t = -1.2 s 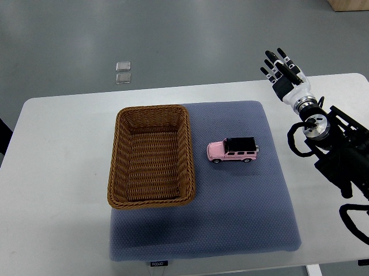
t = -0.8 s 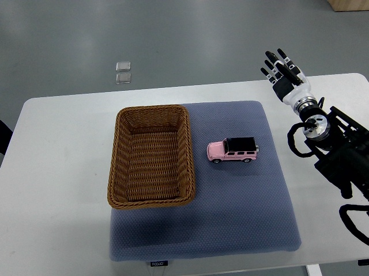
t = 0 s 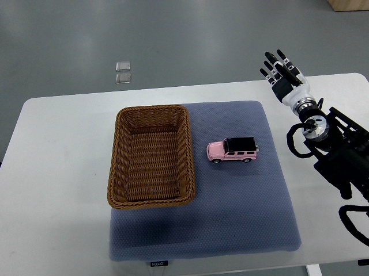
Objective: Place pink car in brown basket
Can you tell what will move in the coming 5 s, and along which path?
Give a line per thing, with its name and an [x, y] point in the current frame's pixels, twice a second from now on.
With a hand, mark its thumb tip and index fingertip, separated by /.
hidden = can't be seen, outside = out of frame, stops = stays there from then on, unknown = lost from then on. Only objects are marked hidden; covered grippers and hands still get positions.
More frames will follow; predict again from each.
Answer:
pink toy car: [233, 150] [233, 150] [233, 150] [233, 150] [233, 150] [232, 152] [233, 145] [226, 118] [195, 112] [154, 137] [149, 148]
five-fingered robot hand: [267, 53]/[278, 51] [264, 52]/[271, 37] [236, 71]/[230, 30] [243, 133]/[216, 102] [248, 155]/[223, 127] [243, 159]/[226, 140] [241, 151]/[227, 135] [234, 123]/[220, 107] [204, 115]/[188, 99] [163, 140]/[147, 124] [161, 139]/[150, 119]

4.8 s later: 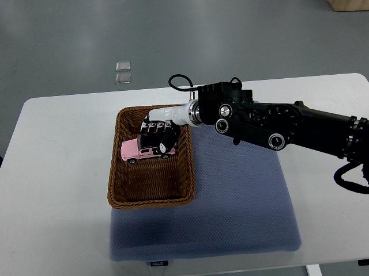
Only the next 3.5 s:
pink toy car: [148, 148] [151, 149] [154, 151] stops
five-fingered robot hand: [157, 152]/[142, 135] [167, 120]/[161, 96] [178, 88]/[180, 57] [195, 62]/[204, 29] [239, 55]/[246, 43] [265, 53]/[272, 50] [266, 60]/[275, 56] [260, 66]/[272, 61]

